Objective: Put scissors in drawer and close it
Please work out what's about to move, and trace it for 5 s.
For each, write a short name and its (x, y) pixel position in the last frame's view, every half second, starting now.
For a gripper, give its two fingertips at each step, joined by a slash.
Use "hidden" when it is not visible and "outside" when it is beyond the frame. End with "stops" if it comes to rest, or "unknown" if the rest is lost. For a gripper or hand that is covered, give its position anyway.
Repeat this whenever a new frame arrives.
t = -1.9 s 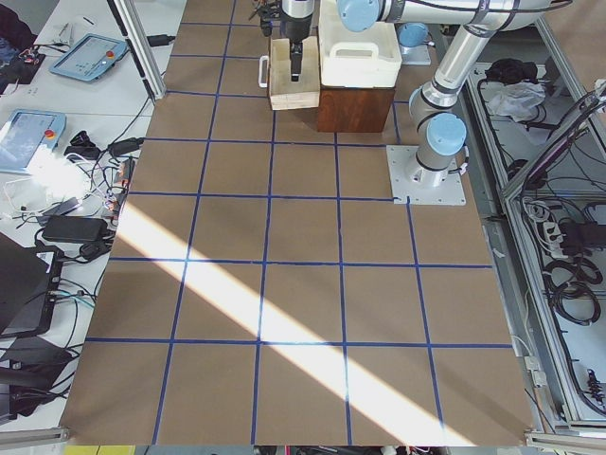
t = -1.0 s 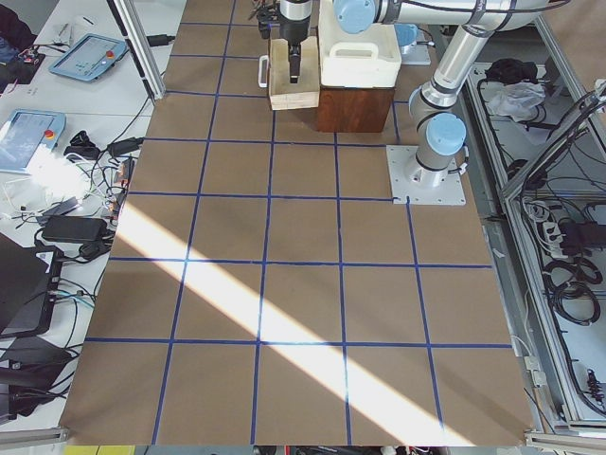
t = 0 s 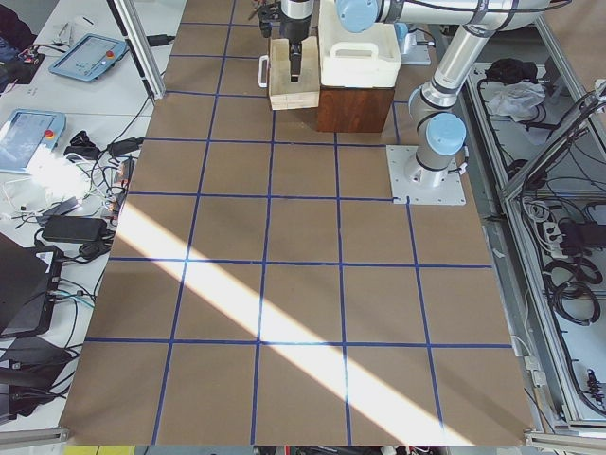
robot's right gripper: outside (265, 1)/outside (265, 6)/(250, 3) (264, 7)/(250, 5) (264, 9)/(250, 6) (263, 9)/(252, 7) (261, 8)/(255, 7) outside outside outside (264, 23)/(255, 22)

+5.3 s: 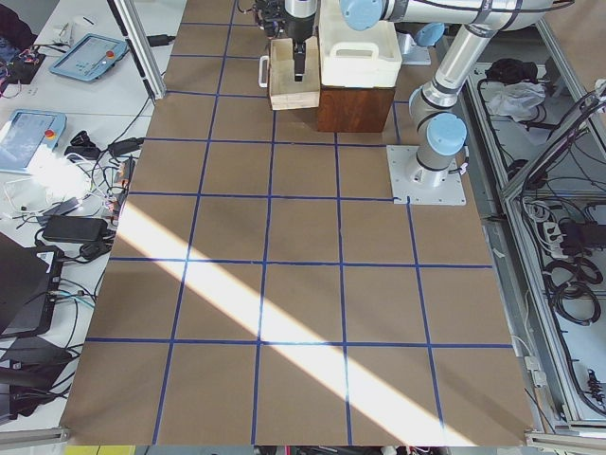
orange-handled scissors: (271, 36) (277, 47) (283, 58) (288, 66) (292, 71) stops
robot's right gripper: (275, 39)/(266, 38) (289, 55)/(280, 54) (291, 62)/(282, 61) (293, 69)/(284, 69) (298, 73)/(290, 72) (297, 74)/(289, 74) (297, 75)/(289, 75) (298, 76)/(289, 75) stops

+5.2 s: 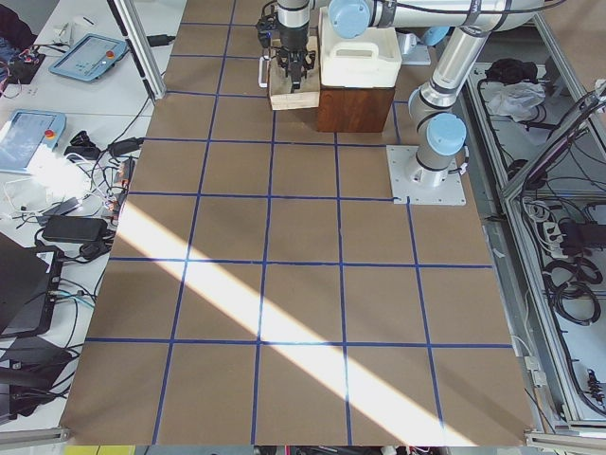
robot's left gripper: (297, 89)/(296, 69) (297, 90)/(296, 70) (294, 88)/(292, 68) (287, 88)/(285, 67) (263, 82)/(262, 61) (247, 86)/(245, 67) (245, 90)/(241, 73) (250, 96)/(246, 80) (257, 98)/(253, 82) (264, 93)/(261, 78) (272, 88)/(268, 74)
robot's right gripper: (303, 78)/(289, 77) (298, 63)/(275, 60) (283, 25)/(261, 20) outside outside outside outside outside outside stops

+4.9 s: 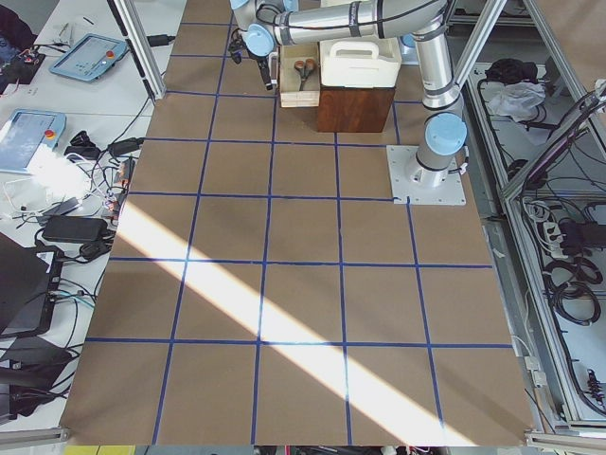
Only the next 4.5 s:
wooden drawer with white handle: (303, 72) (310, 71) (317, 71) (326, 71) (334, 70) (339, 70) stops
robot's left gripper: (271, 89)/(267, 74) (278, 86)/(275, 72) (286, 86)/(283, 72) (295, 85)/(291, 72) (302, 83)/(299, 71) (306, 83)/(304, 71) (307, 82)/(304, 69) (275, 75)/(272, 60) (251, 70)/(251, 52) (249, 73)/(250, 53)

